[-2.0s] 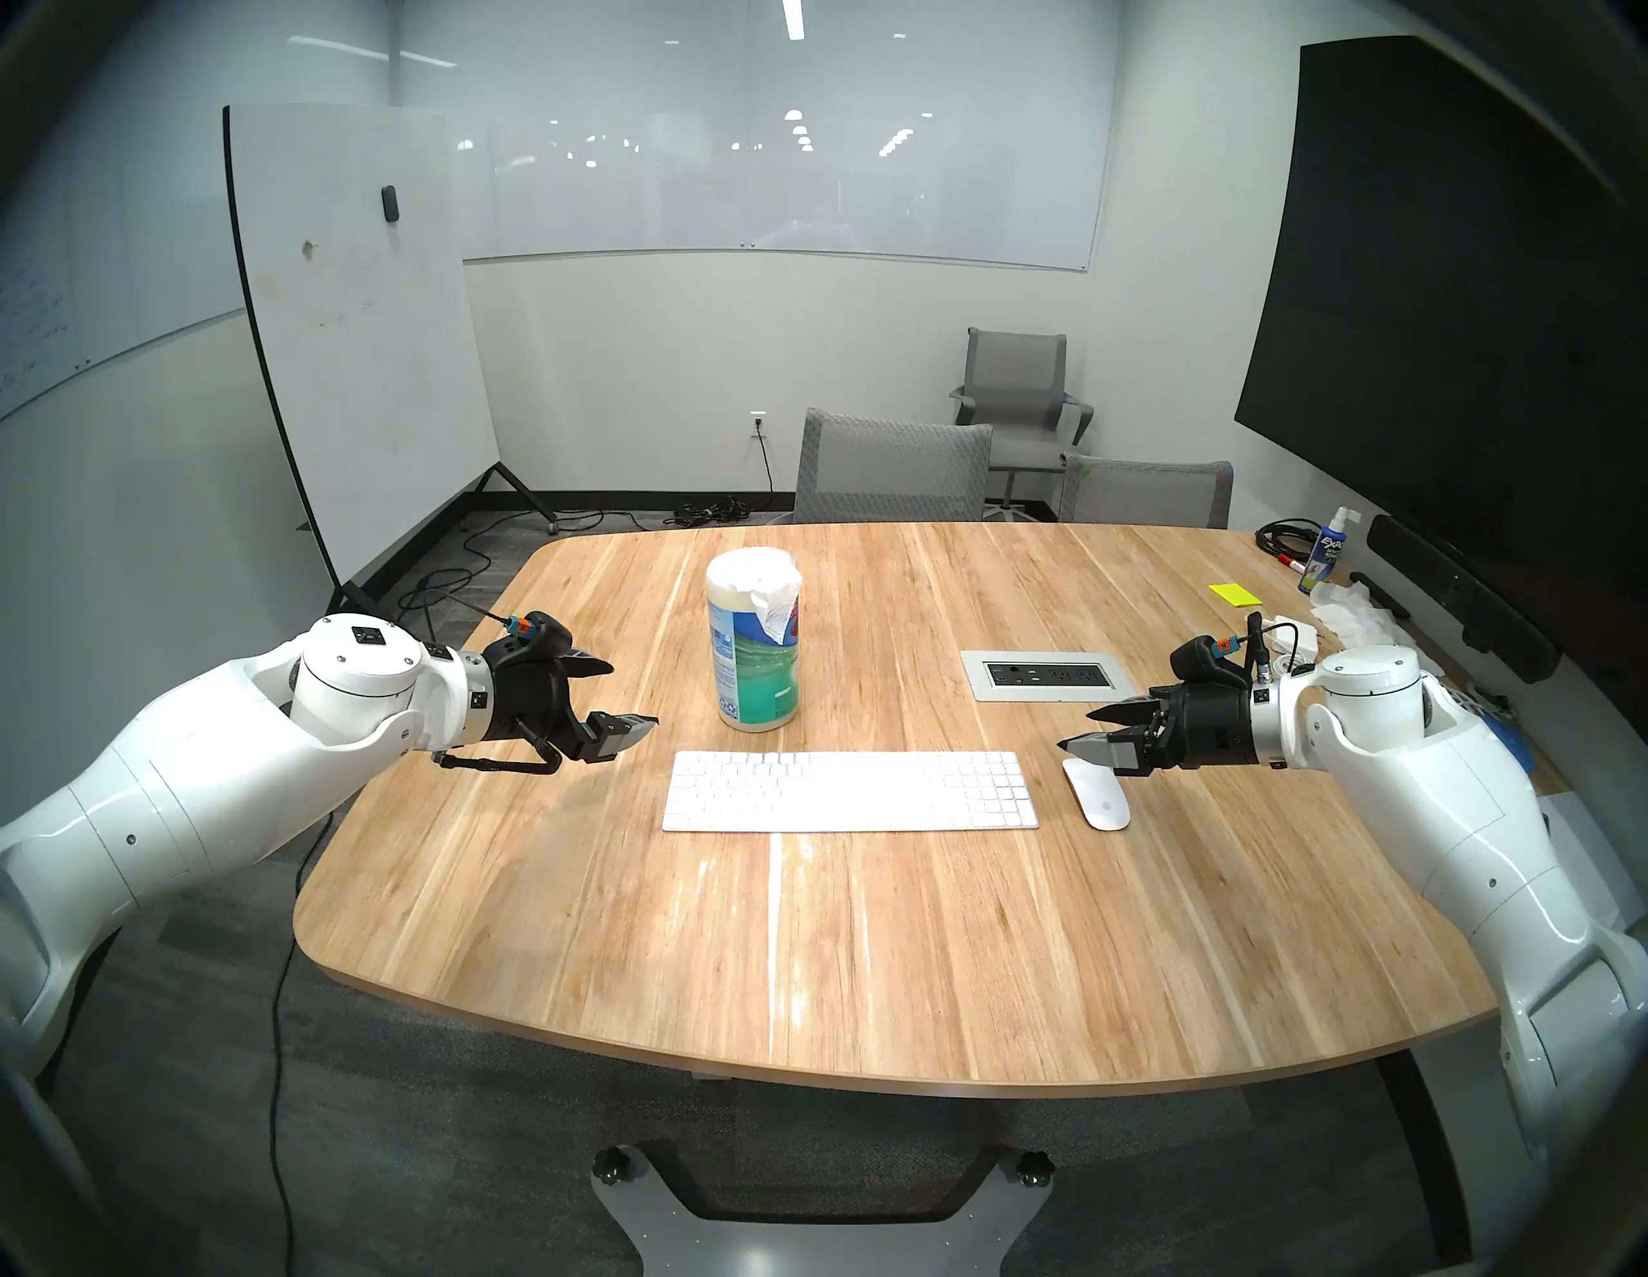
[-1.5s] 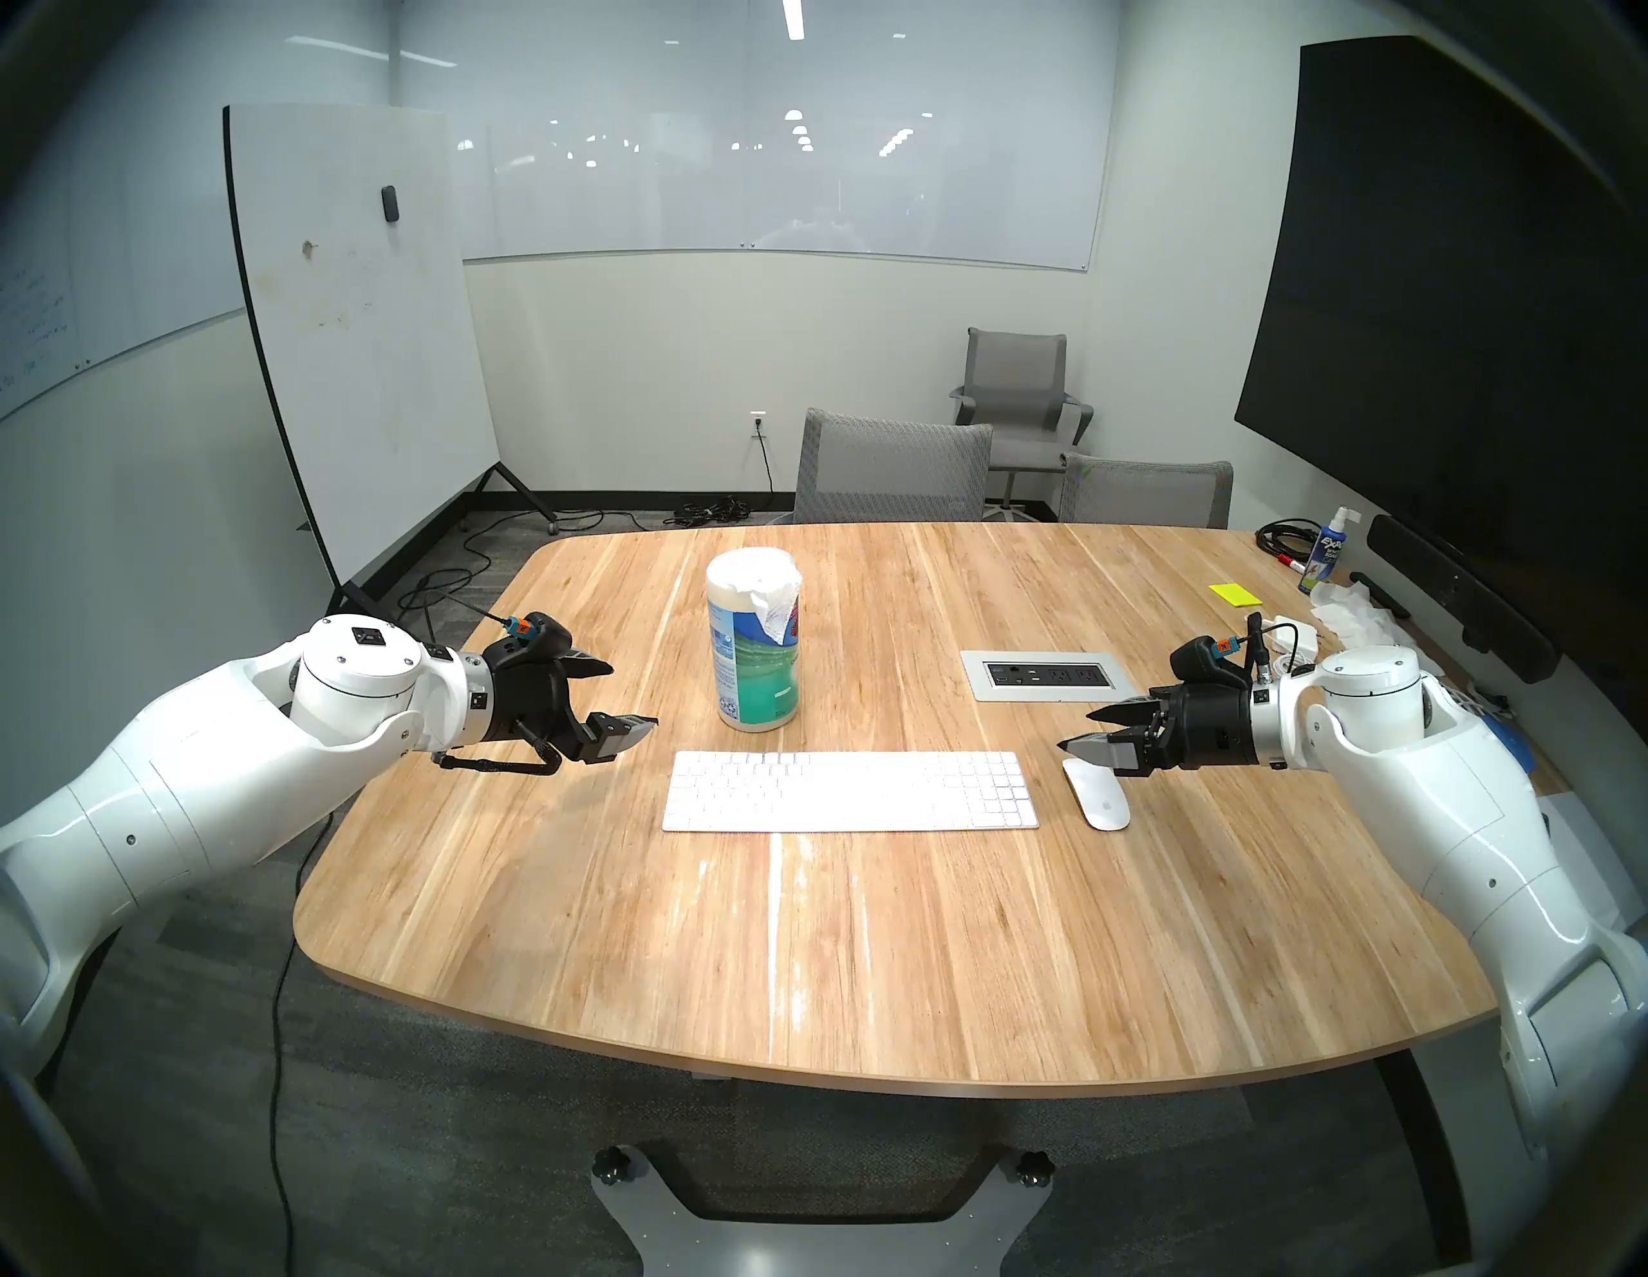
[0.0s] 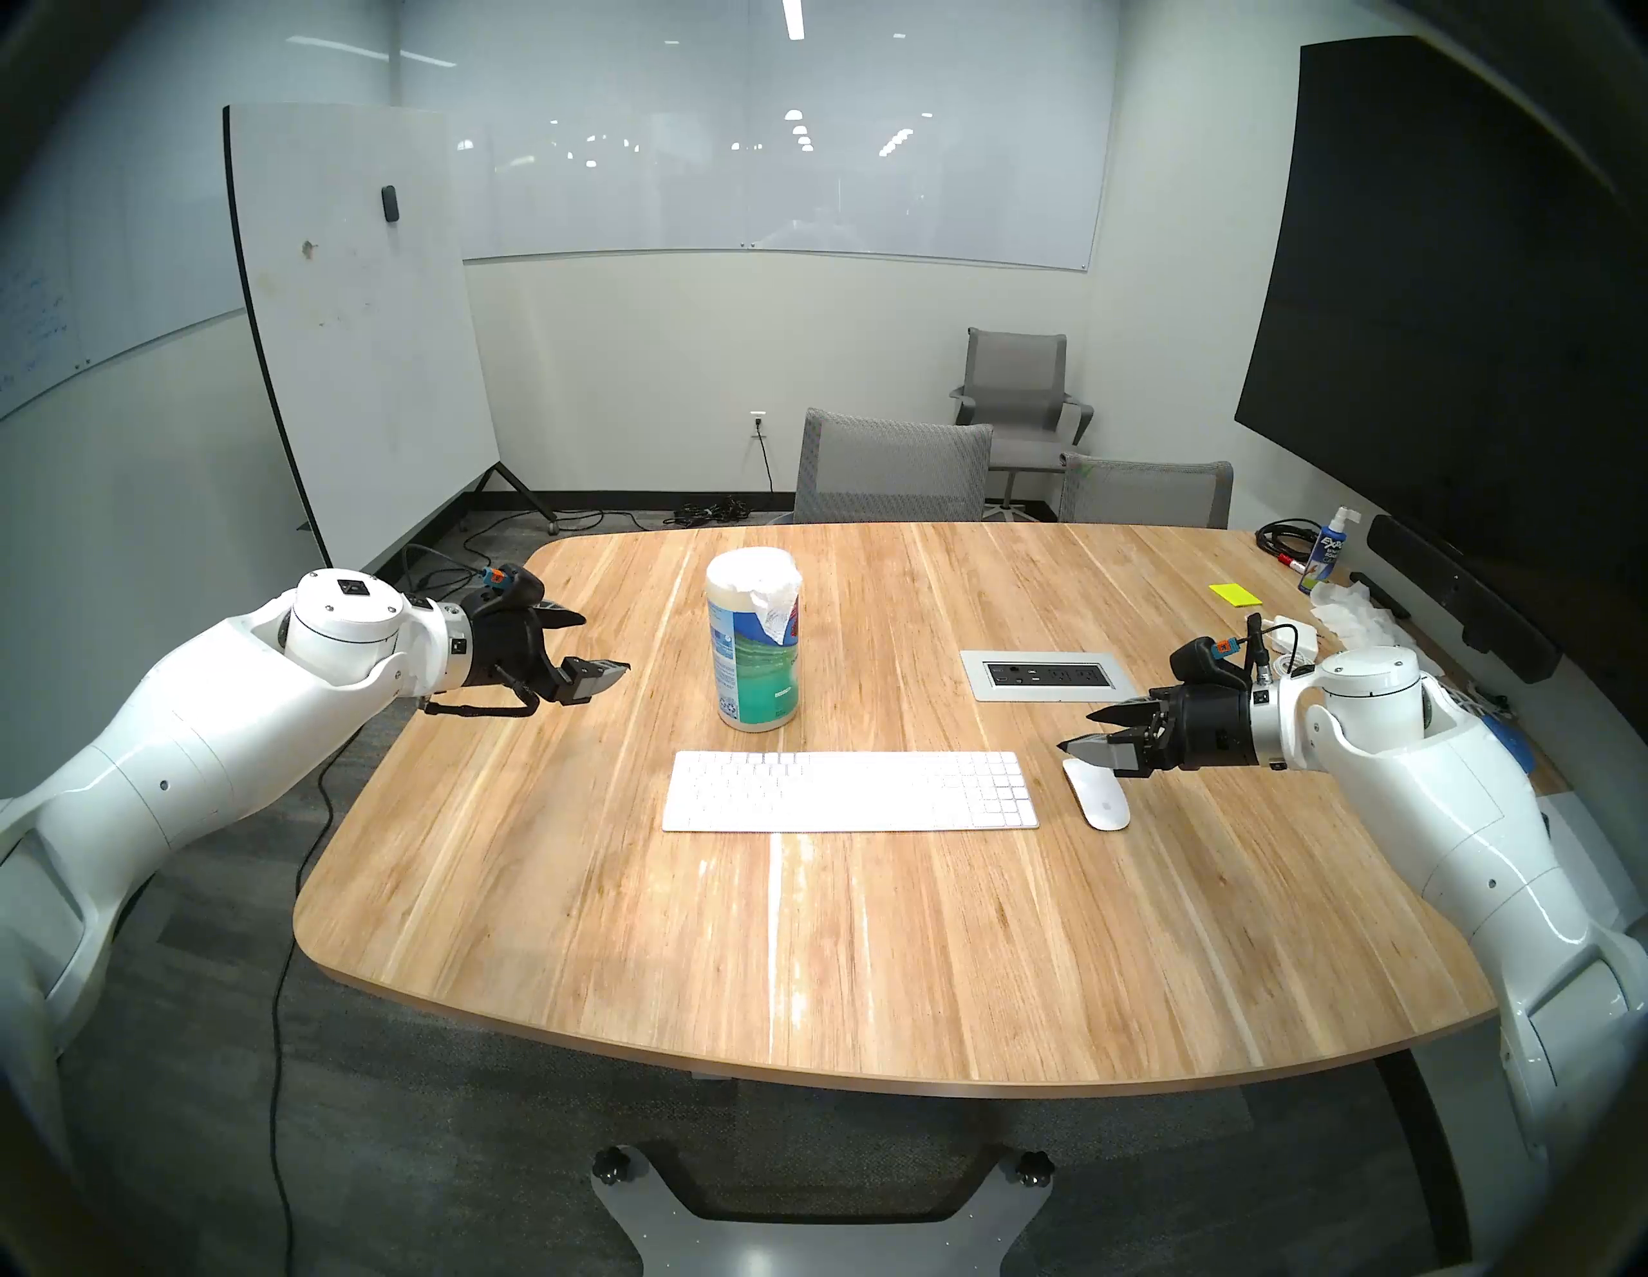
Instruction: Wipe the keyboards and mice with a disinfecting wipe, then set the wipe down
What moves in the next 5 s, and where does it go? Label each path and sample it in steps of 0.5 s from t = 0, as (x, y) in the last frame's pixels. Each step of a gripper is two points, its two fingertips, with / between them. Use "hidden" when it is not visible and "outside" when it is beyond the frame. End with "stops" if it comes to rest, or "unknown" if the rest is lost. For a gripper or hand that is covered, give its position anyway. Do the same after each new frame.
robot's left gripper: (586, 621)/(626, 663) (589, 575)/(629, 614) (583, 531)/(624, 558) (598, 514)/(636, 536) (618, 507)/(656, 528) (647, 510)/(684, 533) (669, 505)/(706, 528) (689, 504)/(727, 527) (695, 512)/(734, 533) (703, 525)/(741, 549) (708, 533)/(744, 560)

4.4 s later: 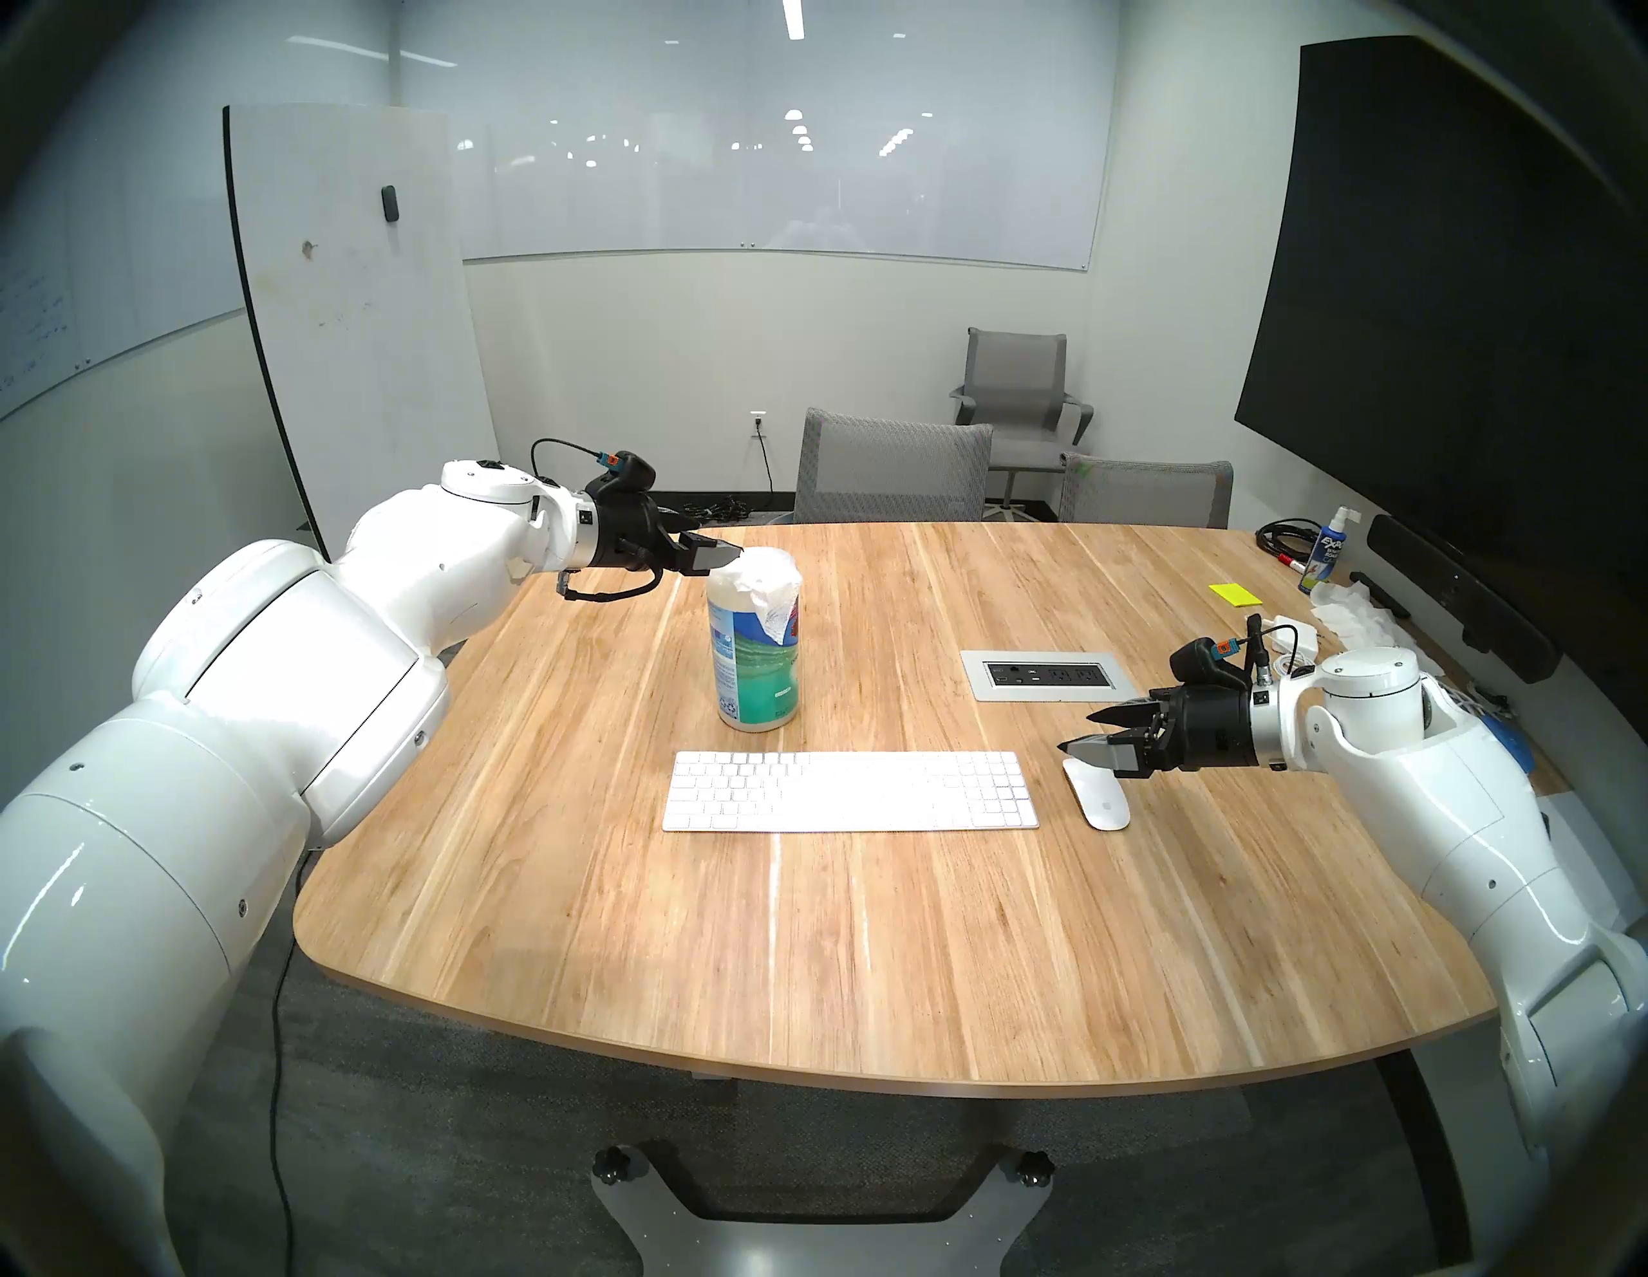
robot's right gripper: (1092, 720)/(1064, 747) (1092, 720)/(1064, 747) (1092, 720)/(1064, 747) (1092, 720)/(1064, 747) (1092, 720)/(1064, 747) (1092, 720)/(1064, 747) (1092, 720)/(1064, 747) (1092, 720)/(1064, 747) (1091, 720)/(1063, 748) (1079, 715)/(1056, 744) (1041, 741)/(1025, 777)

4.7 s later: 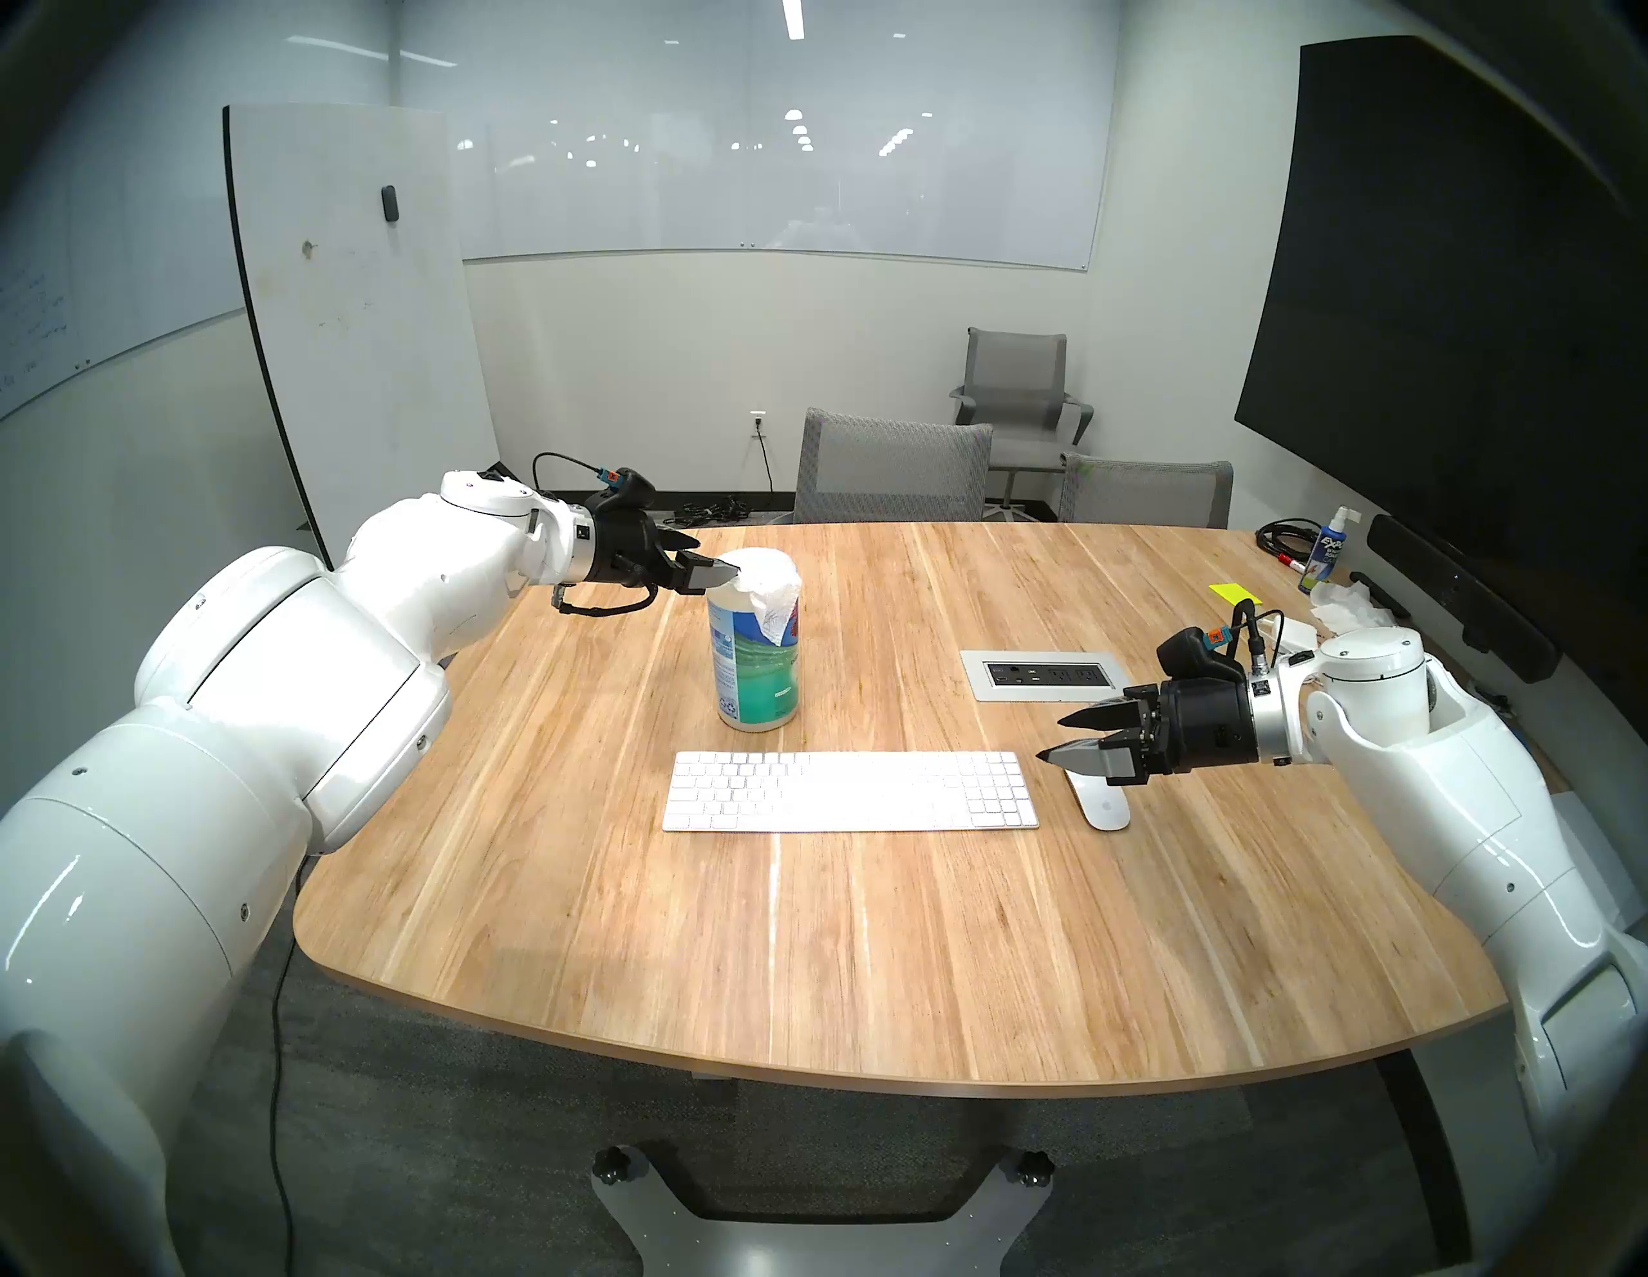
robot's right gripper: (1065, 724)/(1045, 756) (1033, 750)/(1015, 786) (993, 757)/(965, 790) (936, 751)/(895, 783) (883, 743)/(833, 771) (869, 726)/(814, 749) (868, 717)/(812, 738) (865, 716)/(809, 737) (829, 736)/(771, 760) (789, 716)/(727, 738) (791, 693)/(728, 710)

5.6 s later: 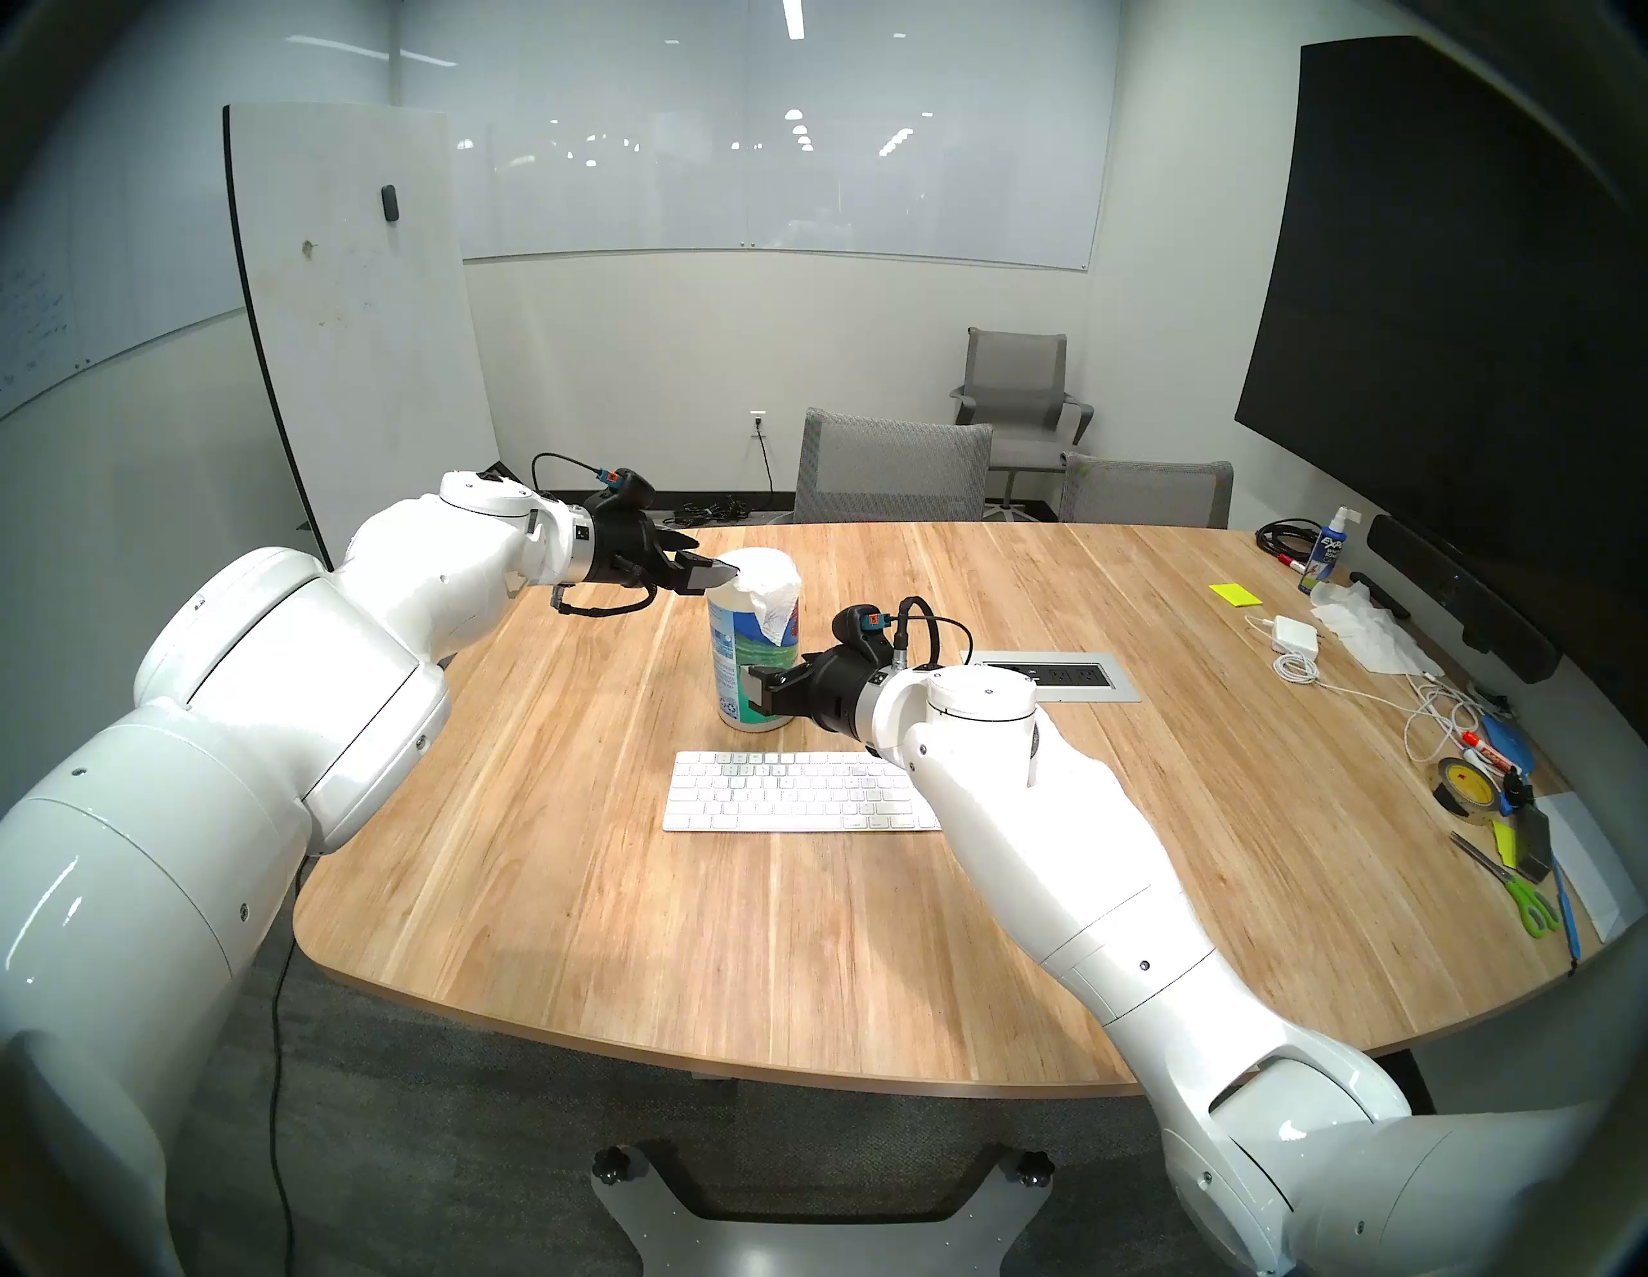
robot's right gripper: (804, 660)/(742, 671) (795, 640)/(732, 648) (799, 629)/(734, 635) (801, 631)/(735, 636) (805, 632)/(738, 637) (807, 631)/(740, 635) (779, 631)/(760, 633) (781, 633)/(758, 634) (792, 632)/(745, 634) stops

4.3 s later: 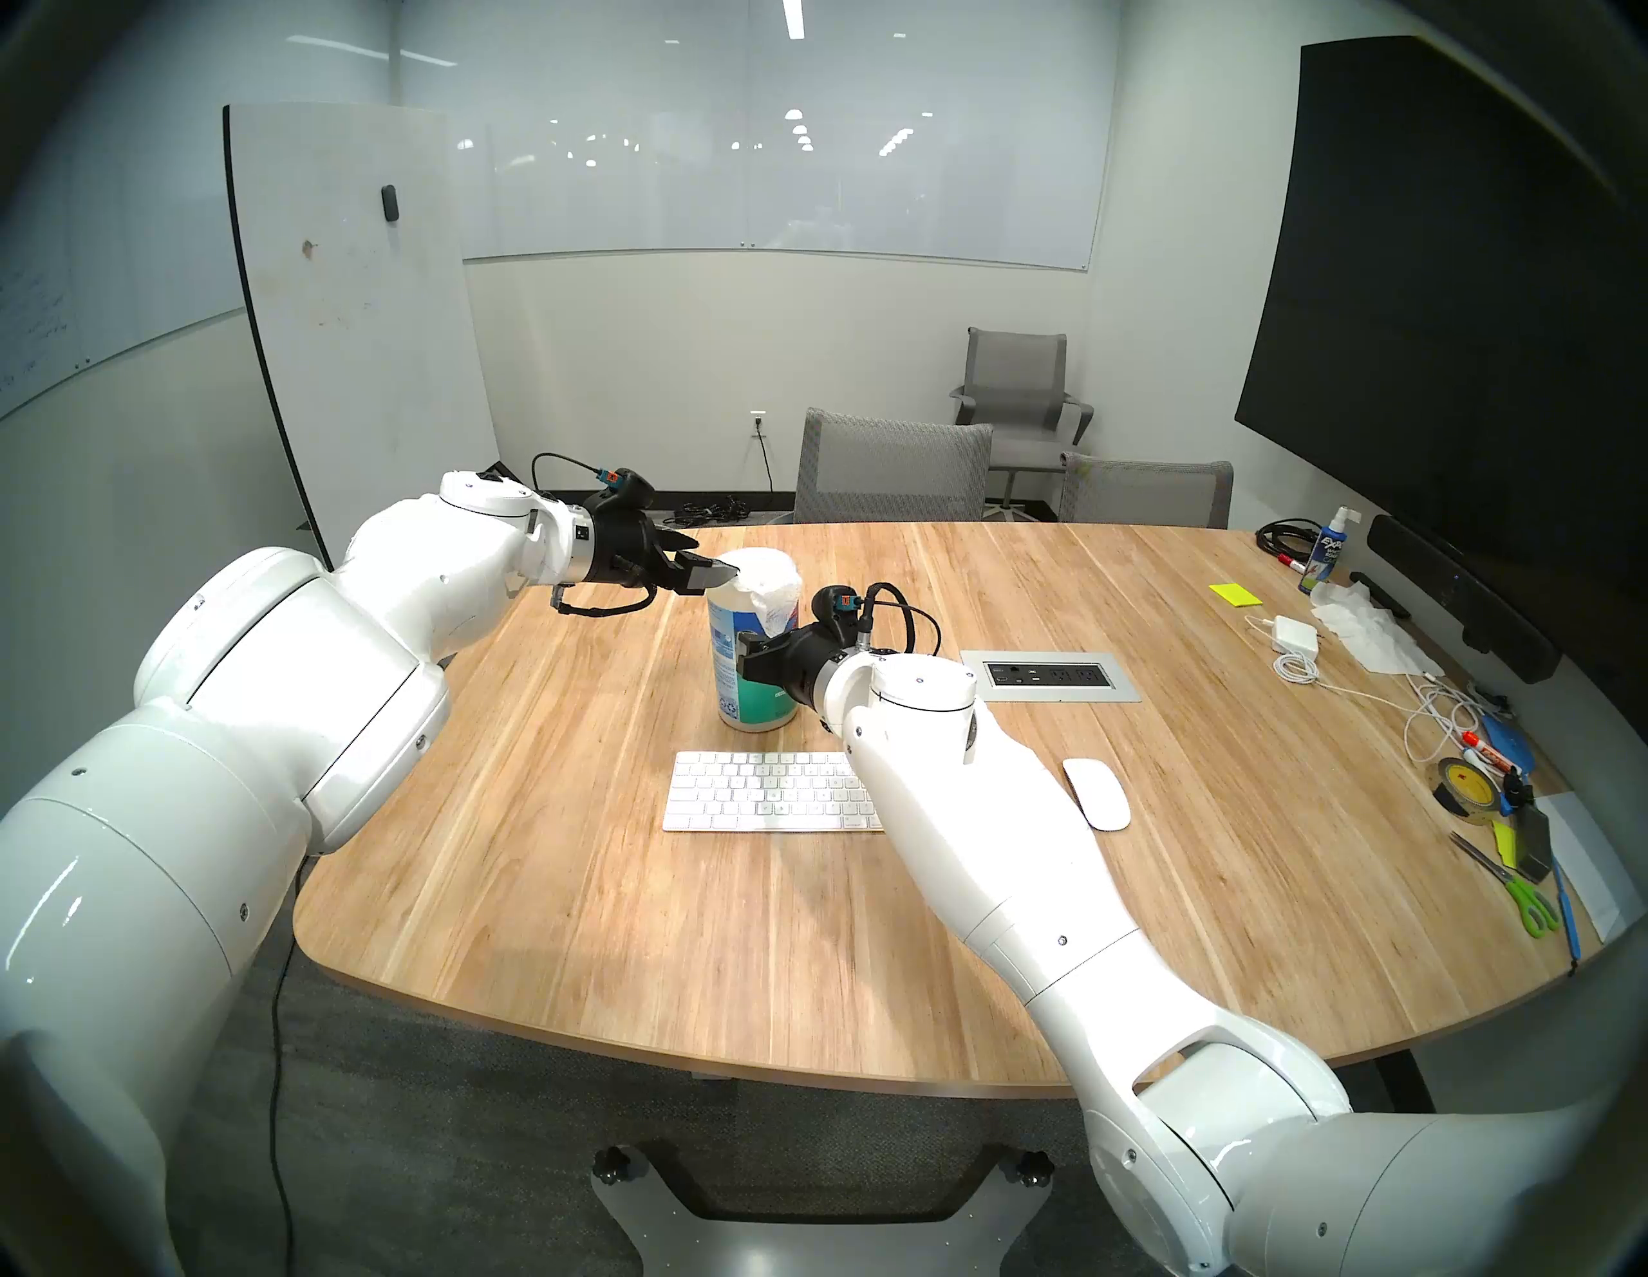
white disinfecting wipe: (770, 600) (770, 597) (770, 594) (773, 591) (785, 583) (798, 576) (813, 569) (857, 574) (941, 593) (991, 607) (957, 614)
robot's left gripper: (699, 540)/(736, 565) (699, 540)/(736, 565) (699, 540)/(736, 565) (699, 540)/(736, 565) (699, 540)/(736, 565) (699, 540)/(736, 565) (699, 540)/(736, 565) (699, 540)/(736, 564) (699, 540)/(736, 565) (695, 542)/(730, 571) (675, 498)/(708, 529)
robot's right gripper: (794, 633)/(740, 635) (786, 640)/(733, 642) (776, 640)/(743, 641) (780, 622)/(777, 622) (822, 599)/(819, 599) (864, 571)/(862, 571) (901, 549)/(899, 549) (940, 518)/(938, 518) (976, 497)/(974, 496) (995, 507)/(993, 506) (995, 516)/(993, 515)

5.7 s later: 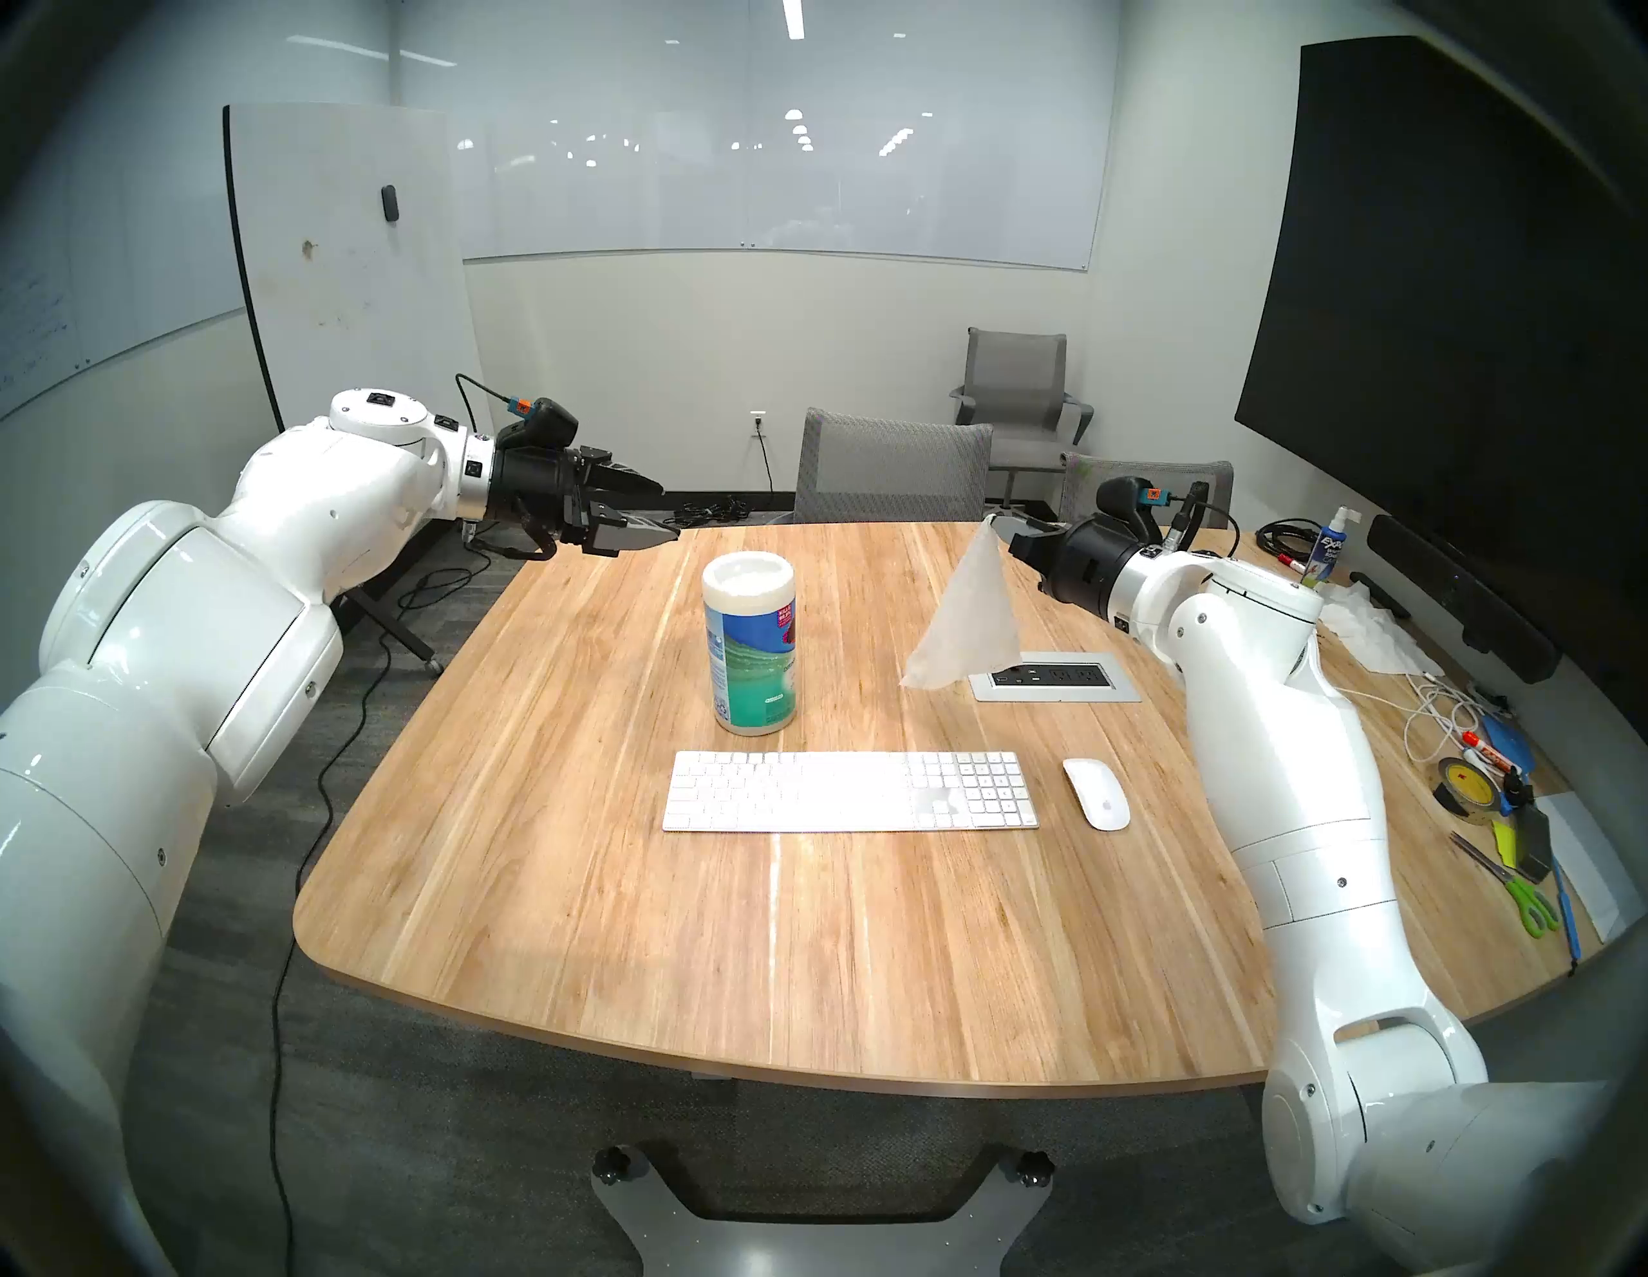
white disinfecting wipe: (966, 623) (981, 626) (979, 628) (982, 629) (978, 636) (987, 666) (991, 714) (989, 752) (975, 776) (961, 797) (941, 805)
robot's left gripper: (664, 487)/(679, 526) (663, 497)/(673, 539) (667, 514)/(674, 553) (663, 569)/(664, 608) (652, 589)/(652, 627) stops
robot's right gripper: (994, 522)/(992, 521) (1000, 524)/(998, 524) (1005, 527)/(1004, 526) (1004, 527)/(1003, 526) (1006, 529)/(1004, 529) (1007, 573)/(1005, 572) (1019, 617)/(1018, 617) (1014, 662)/(1013, 663) (986, 692)/(985, 692) (960, 716)/(959, 717) (930, 727)/(929, 729)

